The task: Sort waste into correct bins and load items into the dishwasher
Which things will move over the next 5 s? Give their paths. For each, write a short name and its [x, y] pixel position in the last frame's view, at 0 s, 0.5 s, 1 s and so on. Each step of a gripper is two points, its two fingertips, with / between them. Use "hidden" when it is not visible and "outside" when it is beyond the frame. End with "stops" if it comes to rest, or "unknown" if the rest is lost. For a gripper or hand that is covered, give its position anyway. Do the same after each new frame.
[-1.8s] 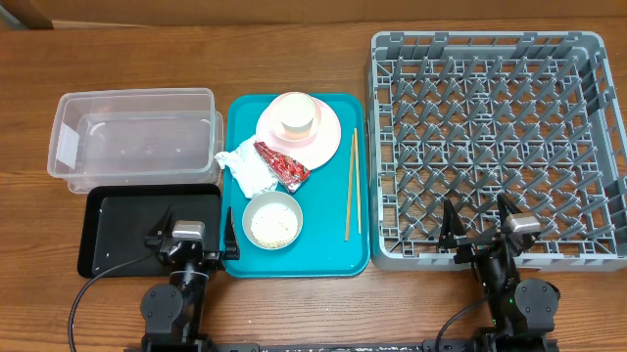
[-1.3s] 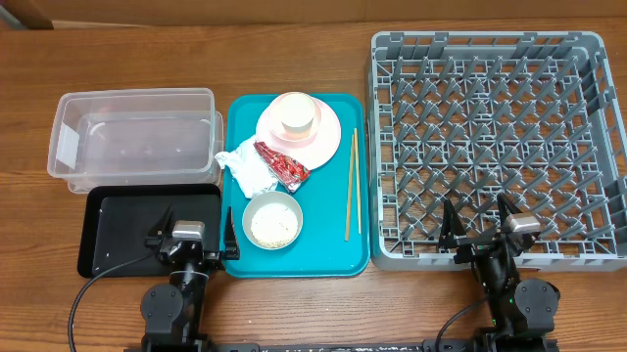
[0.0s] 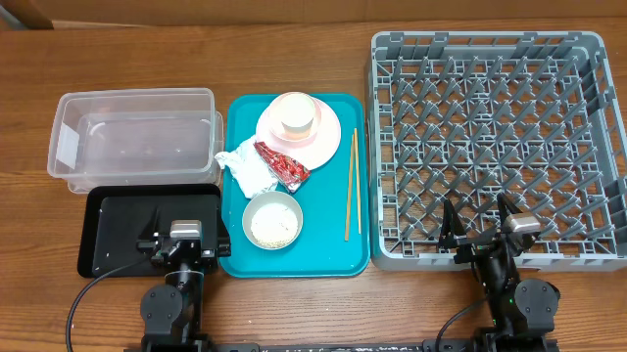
robot's left gripper: [160, 206]/[216, 206] [203, 194]/[255, 215] [195, 194]/[251, 219] [217, 161]/[265, 165] [249, 145]/[250, 144] [261, 159]/[261, 159] [273, 168]/[304, 159] [280, 167]/[308, 157] [284, 157]/[303, 151] [274, 166]/[294, 159] [272, 168]/[294, 159]

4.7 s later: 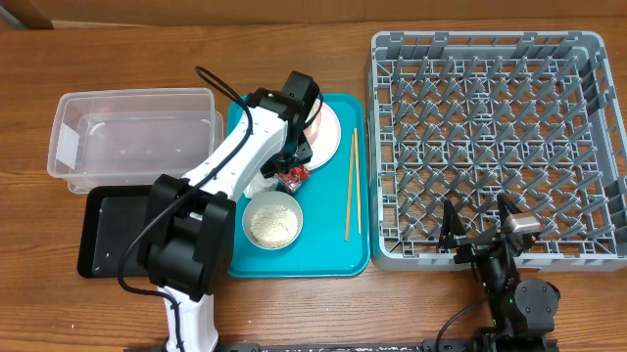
red snack wrapper: [284, 169] [285, 170] [285, 167] [284, 162] [283, 158] [248, 152] [204, 145] [161, 137] [149, 144] [146, 154] [146, 154]
robot's left gripper: [272, 169]/[293, 161] [273, 168]/[294, 159] [275, 169]/[291, 163] [283, 166]/[283, 166] [282, 153]/[282, 153] [236, 127]/[236, 127] [148, 132]/[149, 132] [141, 128]/[142, 127] [146, 136]/[151, 132] [193, 135]/[193, 135] [240, 155]/[240, 155]

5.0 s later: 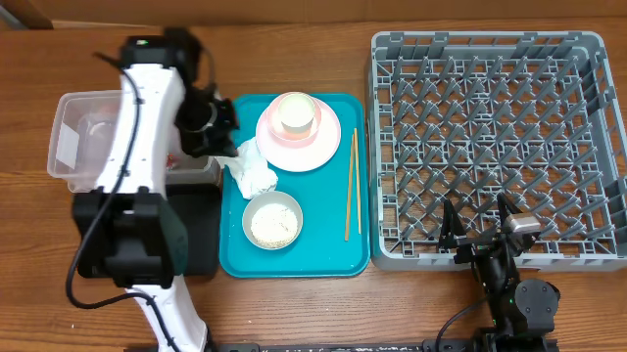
crumpled white napkin: [249, 168] [249, 168] [249, 168] [249, 168] [249, 168] [250, 171] [250, 172] [249, 175] [248, 145] [196, 135] [183, 136]
robot's left gripper: [240, 155]/[240, 155] [243, 170]/[276, 166] [243, 170]/[269, 169] [242, 177]/[273, 178] [234, 167]/[266, 169] [234, 174]/[268, 176] [247, 176]/[264, 177] [252, 186]/[253, 186] [251, 143]/[251, 143] [195, 130]/[195, 130] [165, 128]/[166, 128]

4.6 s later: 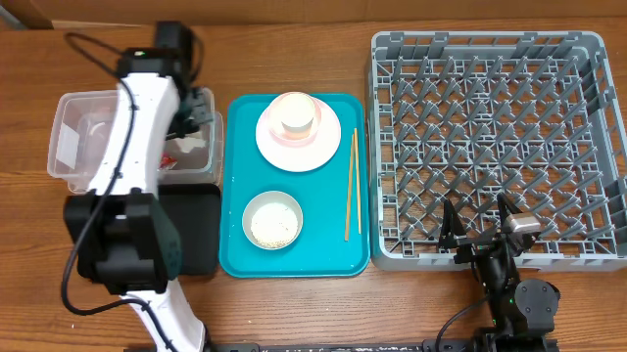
robot's left gripper: [184, 131]/[185, 131] [166, 127]/[167, 126] [170, 138]/[178, 134] [178, 145]/[187, 141] [222, 127]/[232, 123] [291, 181]/[296, 181] [320, 216]/[320, 216] [305, 227]/[305, 227] [304, 230]/[304, 230] [302, 225]/[302, 225] [301, 215]/[307, 217]

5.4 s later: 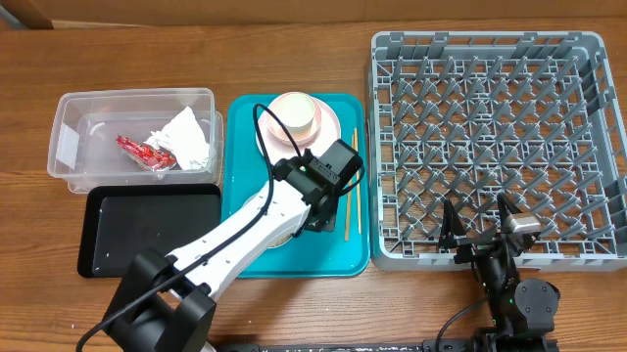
light grey bowl: [269, 219] [269, 219] [269, 219] [270, 220] [266, 219] [245, 206] [218, 207] [191, 208] [164, 209] [151, 207] [135, 205]
white rice: [270, 224] [270, 224] hidden hidden hidden [244, 213] [214, 214] [184, 216] [154, 217] [145, 235] [139, 245]
robot's left gripper: [302, 215]/[309, 216] [294, 218]/[304, 219] [294, 222]/[302, 223] [298, 224]/[298, 224] [301, 223]/[301, 223] [272, 203]/[272, 203] [234, 198]/[235, 198] [188, 189]/[189, 189] [163, 191]/[163, 191] [141, 202]/[141, 202] [125, 197]/[125, 196]

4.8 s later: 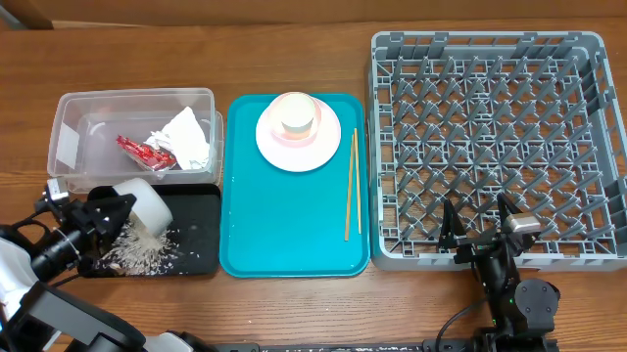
light grey bowl: [144, 205] [122, 205] [117, 206] [118, 206] [118, 204] [118, 201] [118, 198] [126, 182] [221, 167] [282, 202] [274, 200]
robot's left gripper: [133, 197]/[133, 197] [109, 200]/[109, 200] [102, 201]/[102, 201] [103, 200]/[103, 200] [102, 199]/[102, 199] [100, 197]/[100, 197] [104, 195]/[104, 195] [116, 172]/[116, 172] [237, 154]/[237, 154] [316, 206]/[316, 206] [303, 204]/[303, 204]

